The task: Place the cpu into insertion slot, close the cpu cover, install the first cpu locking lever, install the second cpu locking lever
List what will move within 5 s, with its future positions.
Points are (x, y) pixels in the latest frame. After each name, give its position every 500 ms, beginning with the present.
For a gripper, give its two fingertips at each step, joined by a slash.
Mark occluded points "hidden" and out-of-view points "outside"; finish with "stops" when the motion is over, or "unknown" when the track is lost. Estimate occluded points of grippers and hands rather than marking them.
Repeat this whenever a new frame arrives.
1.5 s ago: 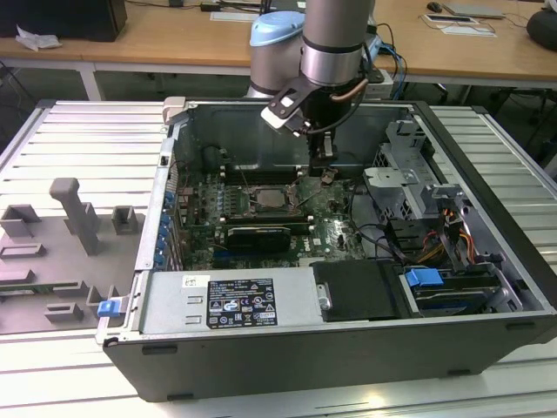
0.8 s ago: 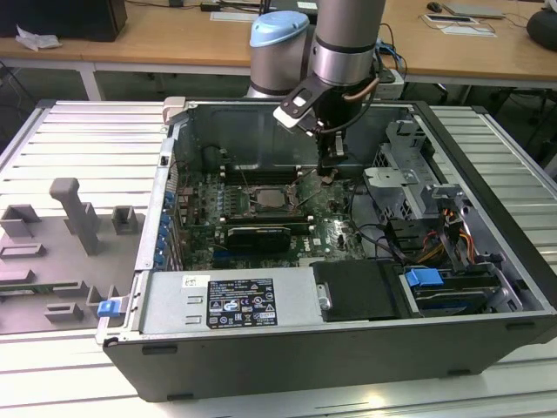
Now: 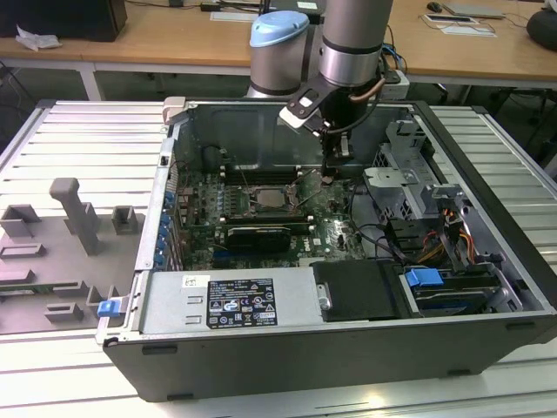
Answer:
metal cpu cover: (296, 190) (291, 192) (285, 194) (280, 196) (275, 198) stops
cpu locking lever: (308, 199) (300, 200) (291, 202) (283, 203) (274, 205) stops
gripper: (329, 175)/(329, 175) (329, 179)/(329, 179) (319, 181)/(318, 180) (302, 182)/(302, 182) (288, 185)/(288, 184) (283, 185)/(283, 184) (277, 185)/(277, 185) (275, 185)/(275, 185) (271, 185)/(271, 185) (271, 185)/(270, 185) (271, 172)/(271, 172)

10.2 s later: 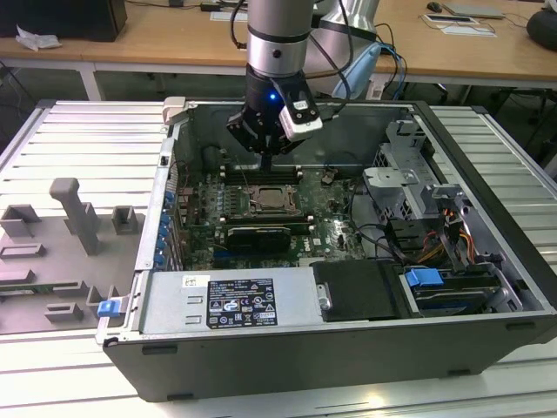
cpu locking lever: (243, 174) (243, 174) (243, 174) (243, 174) (243, 174) (243, 174) (243, 174) (243, 174) (243, 174) (248, 173) (255, 173)
gripper: (266, 171)/(266, 171) (266, 171)/(265, 171) (266, 171)/(265, 171) (253, 171)/(253, 172) (243, 172)/(243, 172) (235, 173)/(235, 173) (233, 171)/(232, 171) (232, 169)/(232, 169) (232, 166)/(232, 166) (235, 166)/(235, 166) (248, 168)/(248, 168)

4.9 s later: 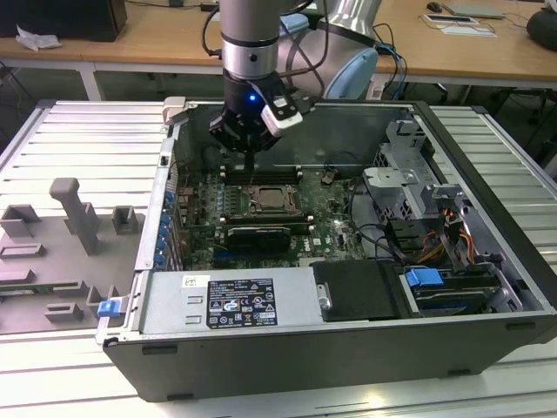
cpu locking lever: (254, 172) (257, 174) (261, 176) (264, 177) (266, 179) stops
gripper: (243, 167)/(243, 167) (259, 169)/(259, 169) (260, 170)/(259, 170) (264, 173)/(264, 173) (267, 174)/(266, 174) (269, 175)/(268, 175) (270, 176)/(270, 176) stops

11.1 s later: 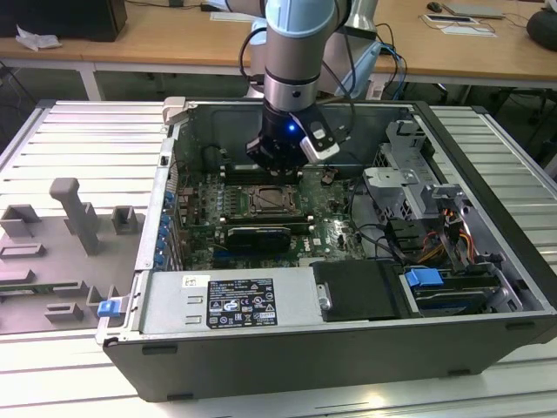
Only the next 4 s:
gripper: (280, 183)/(280, 183) (280, 184)/(280, 184) (281, 174)/(281, 175) (282, 180)/(282, 180) (283, 187)/(283, 187) (285, 195)/(284, 195) (285, 201)/(285, 201) (281, 205)/(280, 205) (268, 206)/(267, 206)

